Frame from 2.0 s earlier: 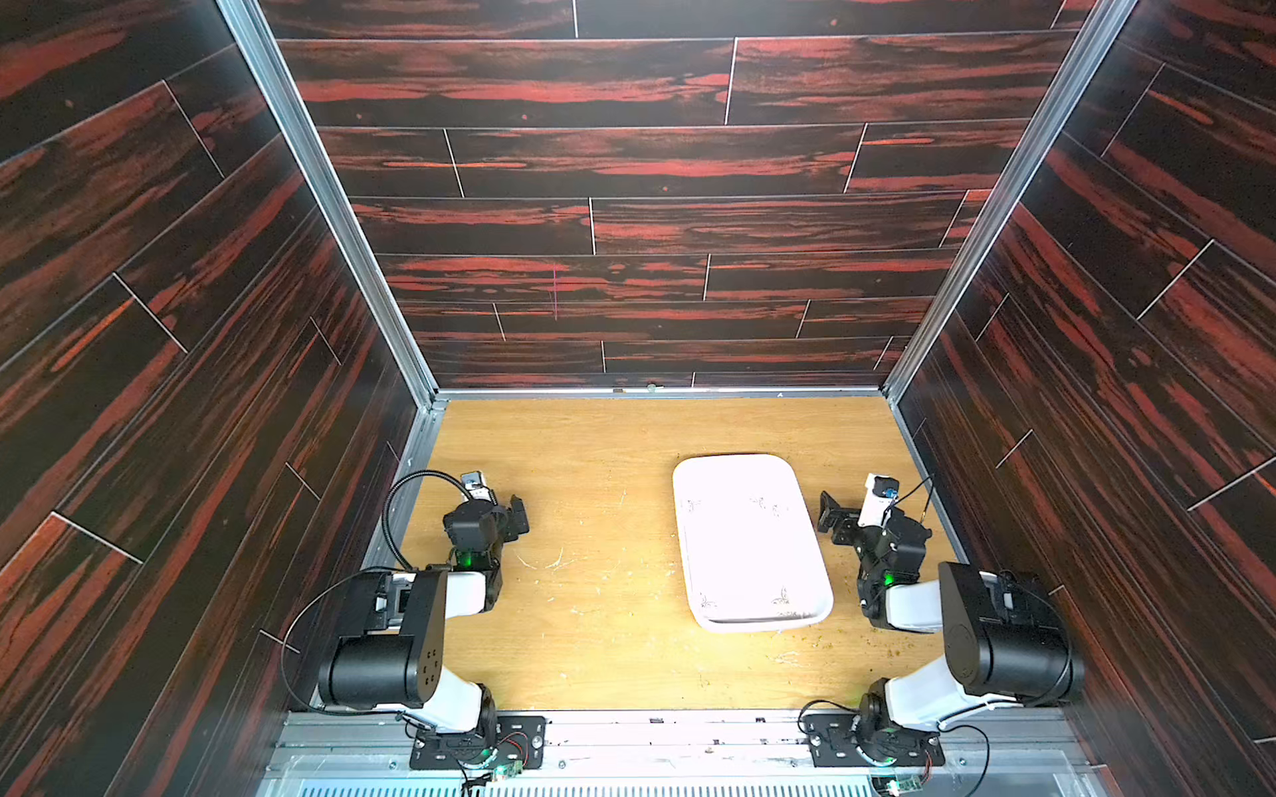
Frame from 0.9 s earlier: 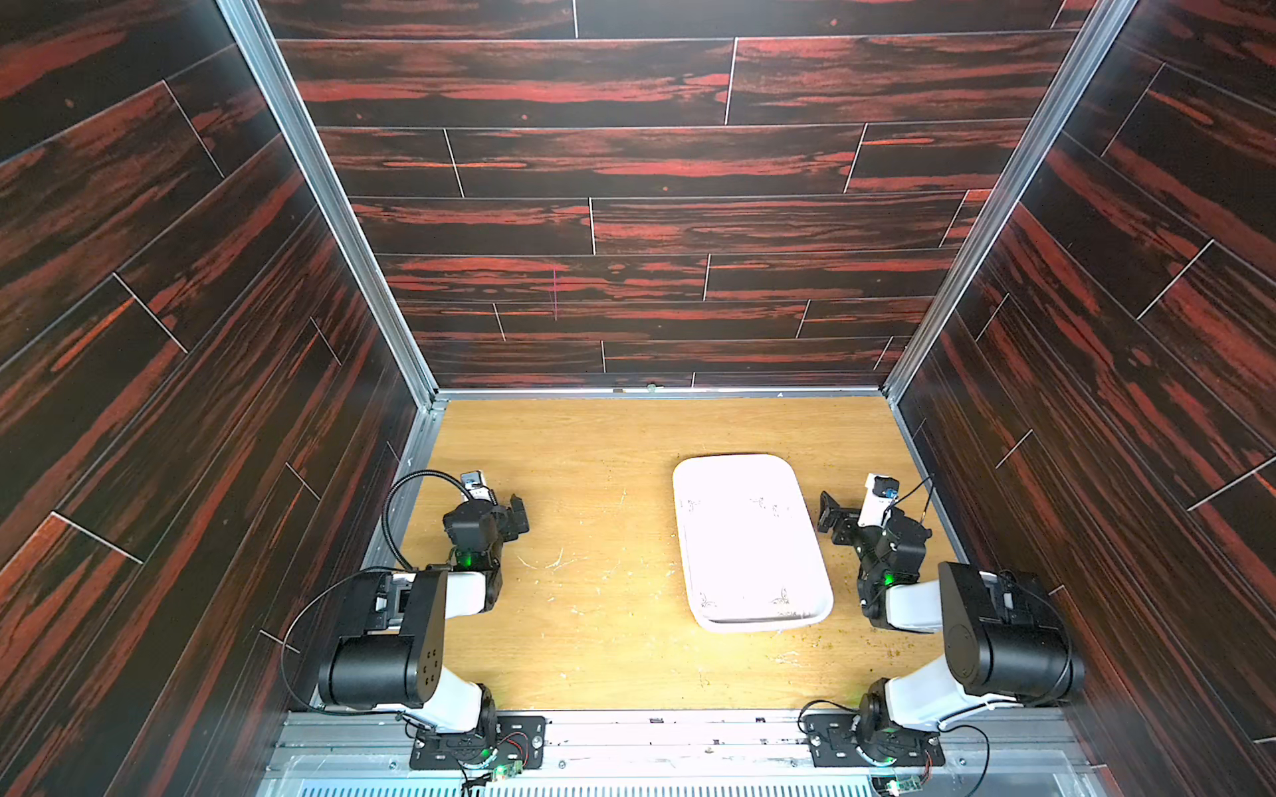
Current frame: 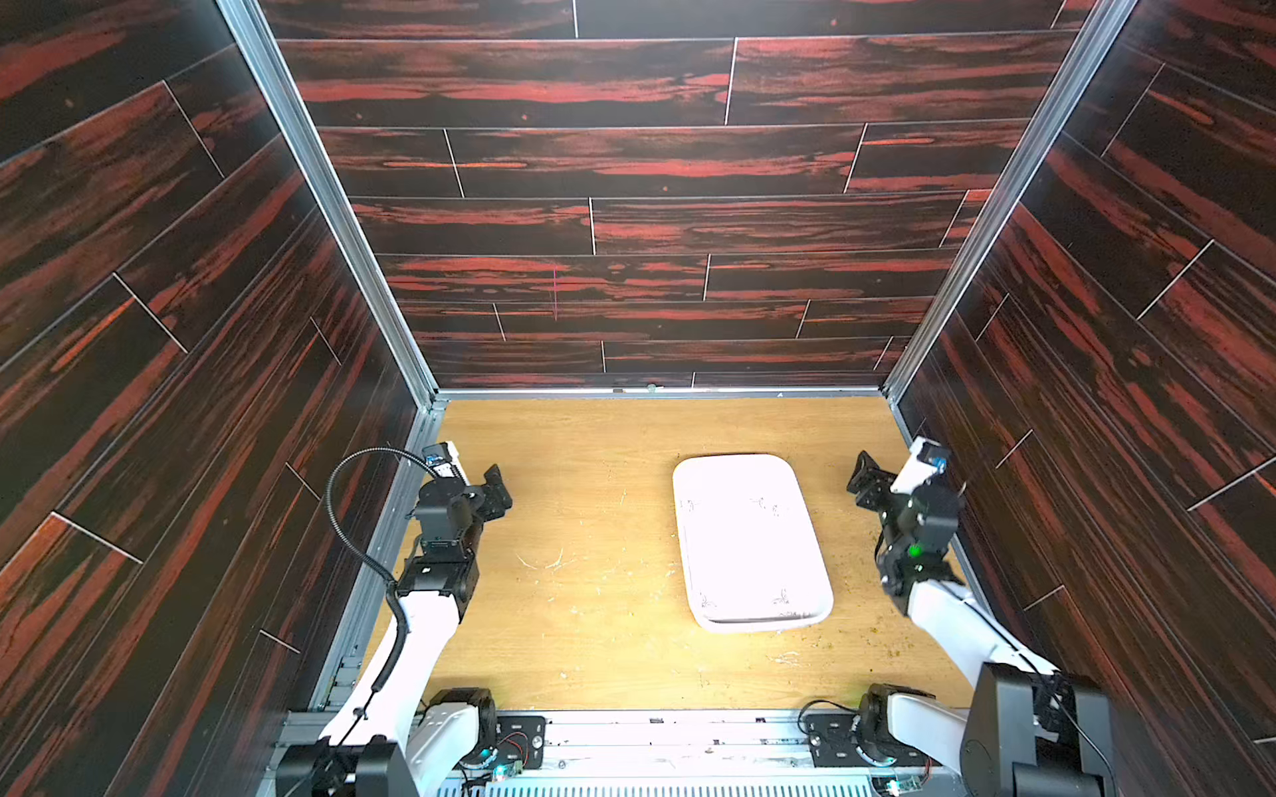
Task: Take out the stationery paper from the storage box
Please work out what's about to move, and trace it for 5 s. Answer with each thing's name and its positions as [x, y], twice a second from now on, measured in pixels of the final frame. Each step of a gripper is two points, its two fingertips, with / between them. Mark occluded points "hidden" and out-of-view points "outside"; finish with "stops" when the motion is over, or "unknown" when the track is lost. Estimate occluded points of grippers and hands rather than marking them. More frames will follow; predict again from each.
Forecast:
robot's left gripper: [454, 478]/[494, 465] [517, 480]/[544, 474] [592, 502]/[615, 498] [640, 507]/[655, 504] [664, 503]/[682, 500] [662, 514]/[679, 511] [669, 520]/[683, 517] stops
robot's right gripper: [864, 454]/[904, 467] [816, 451]/[844, 460] [788, 486]/[809, 493] [779, 502]/[795, 506] [776, 508]/[796, 512] [773, 517]/[793, 520] [769, 522]/[790, 525] [762, 530]/[786, 533] stops

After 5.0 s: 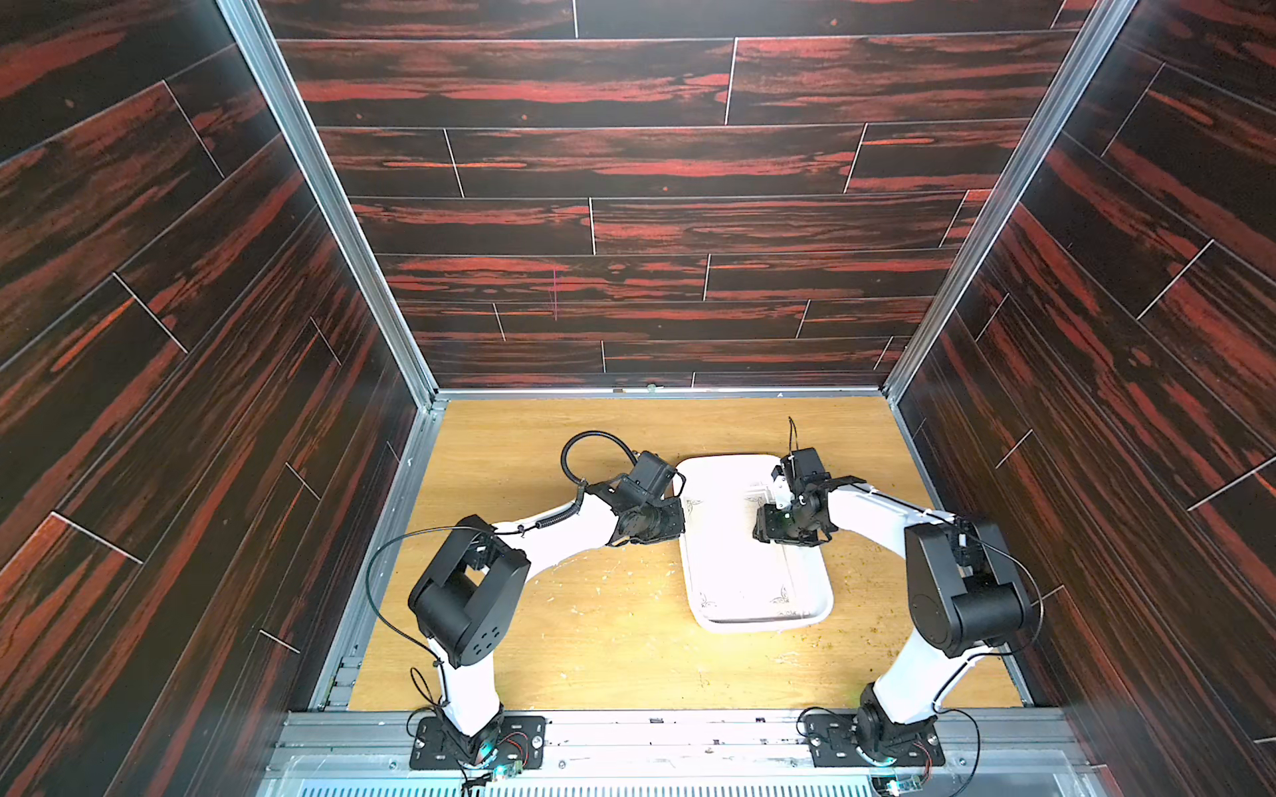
cream stationery sheet: [742, 550] [740, 548] [736, 546] [734, 546] [736, 541] [748, 518] [764, 484] [768, 436] [730, 420] [723, 428] [699, 435]
robot's left gripper: [674, 525]/[682, 523] [674, 525]/[682, 523] [676, 524]/[683, 522] [675, 524]/[683, 522] [676, 522]/[684, 521] [667, 503]/[681, 501] [615, 448]/[645, 450] [601, 432]/[639, 450] [641, 434]/[662, 460] [641, 433]/[653, 462] [640, 455]/[642, 471]
robot's right gripper: [756, 533]/[779, 535] [753, 526]/[773, 528] [745, 523]/[754, 525] [738, 530]/[747, 532] [740, 533]/[744, 534] [764, 515]/[764, 515] [780, 475]/[780, 475] [791, 431]/[791, 431] [785, 436]/[785, 436] [789, 441]/[789, 441] [776, 445]/[776, 445]

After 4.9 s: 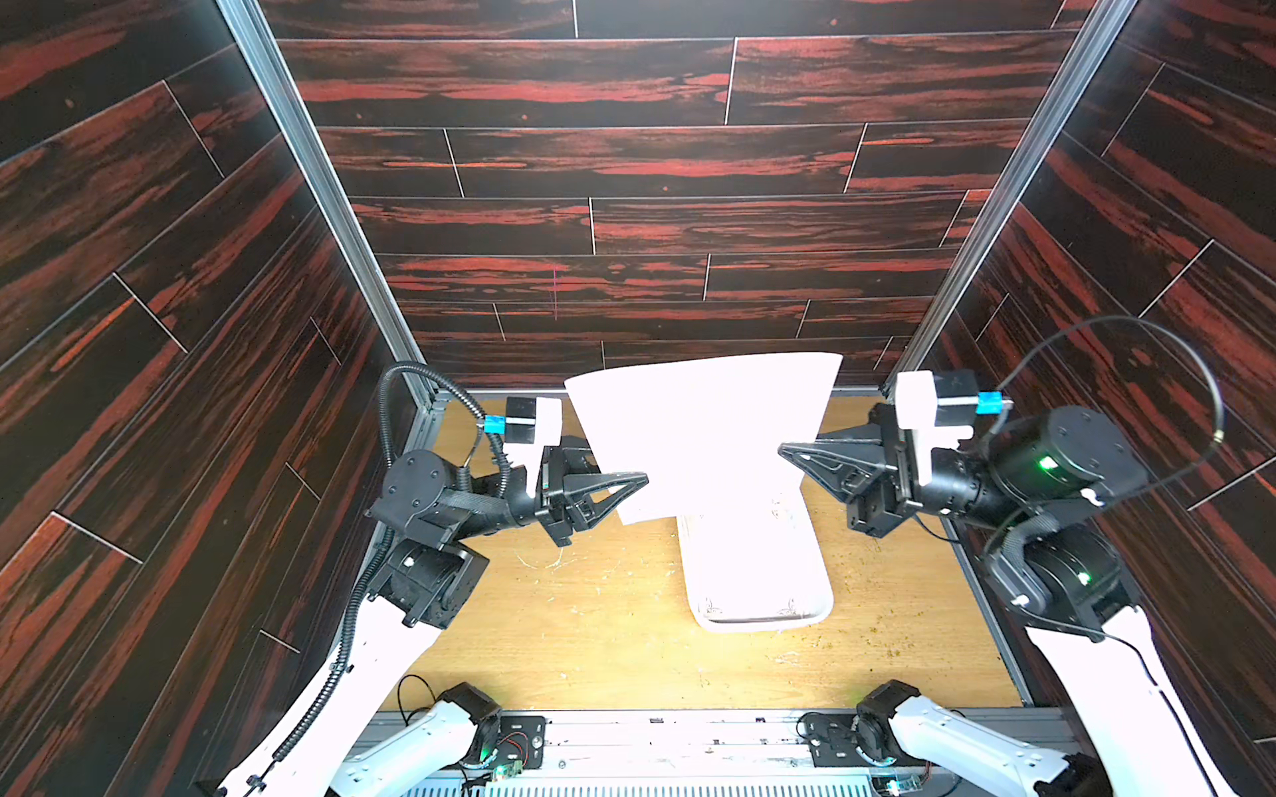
cream stationery sheet: [702, 434] [690, 436] [664, 438] [612, 432] [602, 482] [586, 516] [576, 524] [568, 530] stops
robot's left gripper: [640, 451]/[644, 473] [639, 468]/[639, 468] [611, 449]/[611, 450] [583, 442]/[583, 442] [580, 478]/[580, 478] [568, 507]/[568, 507] [552, 515]/[553, 515] [540, 522]/[541, 522] [537, 522]/[538, 522] [538, 523]/[540, 522] [526, 526]/[537, 523]
robot's right gripper: [783, 446]/[783, 446] [763, 449]/[763, 441] [749, 431]/[764, 392] [750, 406]/[778, 381] [739, 410]/[769, 387] [733, 418]/[763, 395] [729, 422]/[760, 401] [728, 424]/[759, 406] [721, 423]/[753, 408] stops

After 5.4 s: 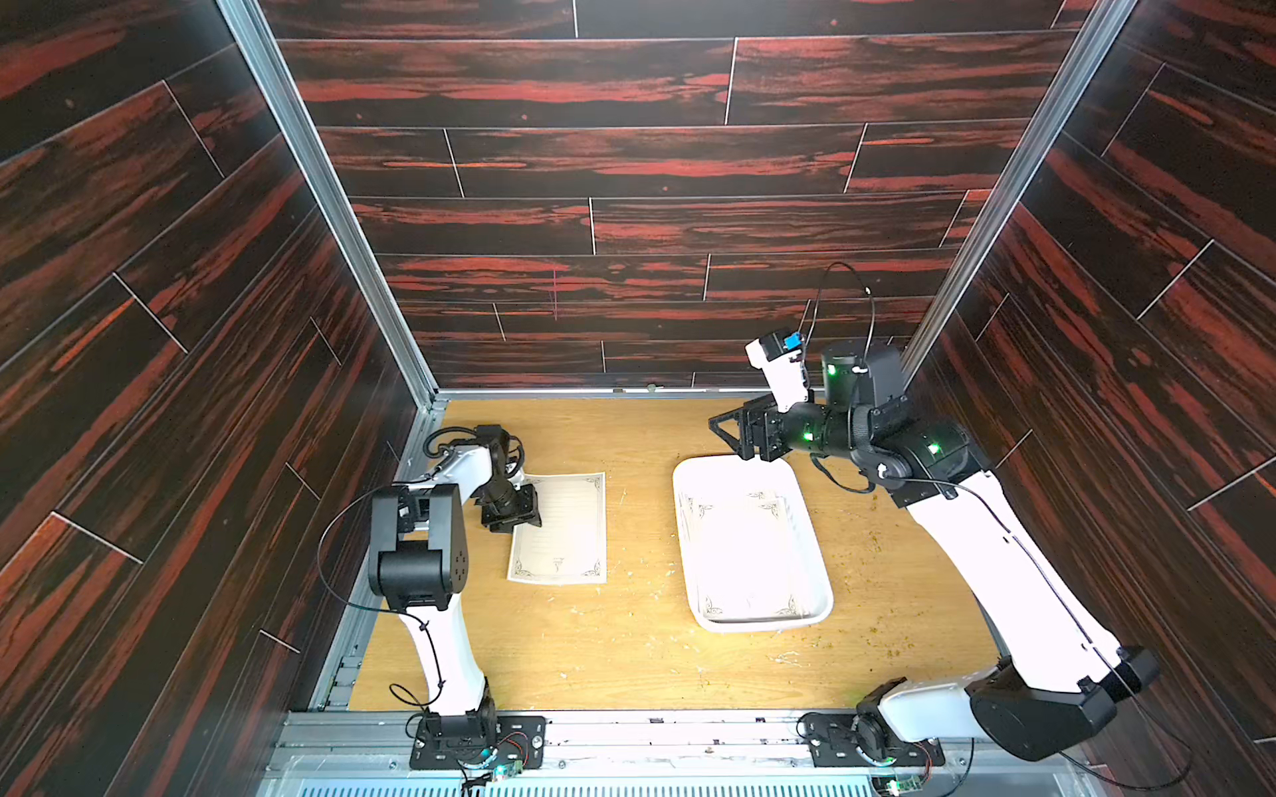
robot's left gripper: [519, 528]/[541, 522] [508, 520]/[533, 516] [491, 499]/[525, 495] [494, 462]/[527, 456] [549, 454]/[582, 448] [607, 474]/[639, 468] [636, 505]/[668, 499] [650, 508]/[681, 503] stops
robot's right gripper: [712, 422]/[745, 407] [714, 425]/[746, 410] [718, 419]/[751, 404] [739, 422]/[777, 409] [760, 456]/[801, 447] [789, 479]/[807, 478] [776, 505]/[796, 507] [769, 516]/[793, 518] [762, 522]/[789, 526] [751, 527]/[776, 530] [743, 513]/[769, 515]

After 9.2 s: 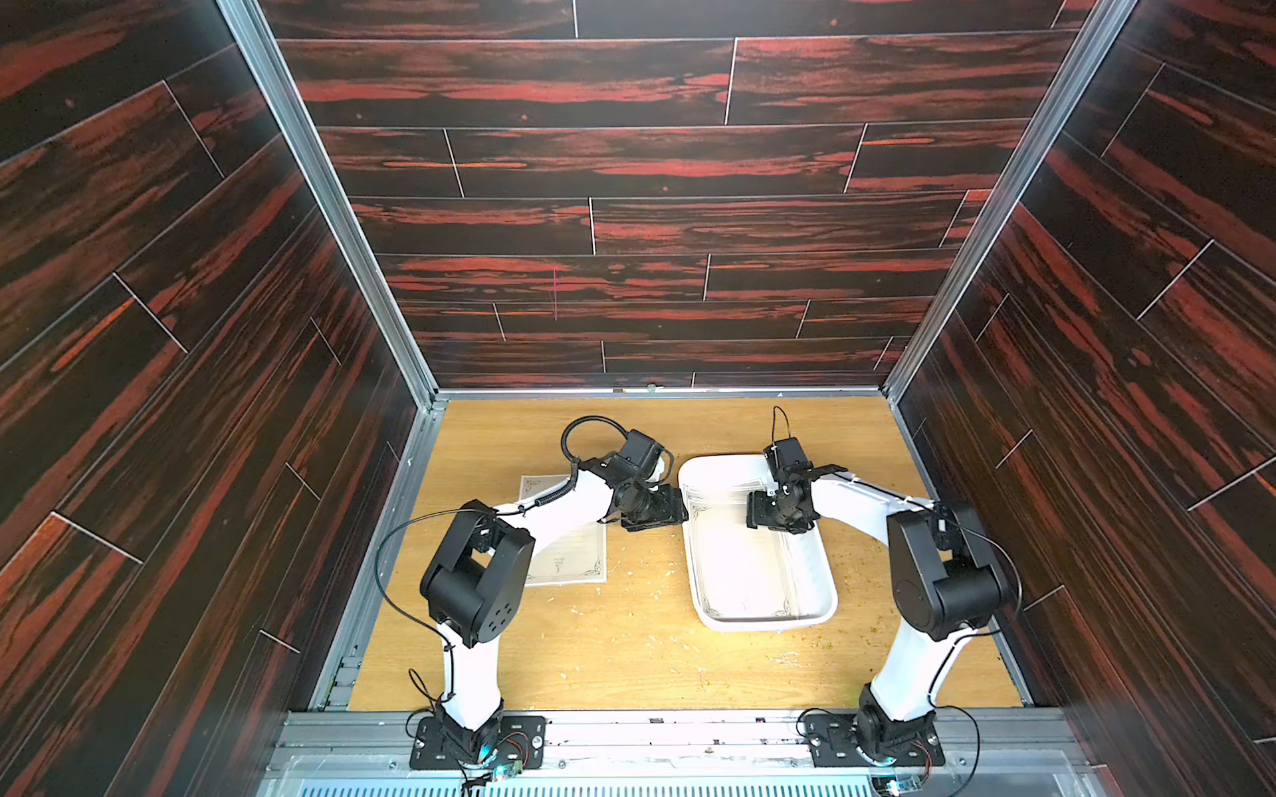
cream stationery sheet: [742, 554] [740, 553] [737, 552] [736, 552] [734, 551] [736, 548] [750, 515] [768, 448] [756, 423] [726, 434] [712, 431]
robot's left gripper: [658, 520]/[687, 515] [660, 521]/[688, 516] [662, 517]/[691, 512] [662, 517]/[691, 512] [663, 507]/[692, 503] [658, 499]/[688, 496] [639, 461]/[670, 462] [609, 422]/[642, 433] [632, 425]/[660, 447] [650, 419]/[671, 447] [663, 441]/[667, 459]
robot's right gripper: [749, 517]/[778, 521] [747, 509]/[770, 512] [747, 520]/[767, 522] [748, 525]/[762, 527] [752, 521]/[752, 521] [766, 508]/[766, 508] [767, 474]/[767, 474] [789, 415]/[789, 415] [795, 400]/[795, 400] [799, 421]/[799, 421] [799, 429]/[799, 429]

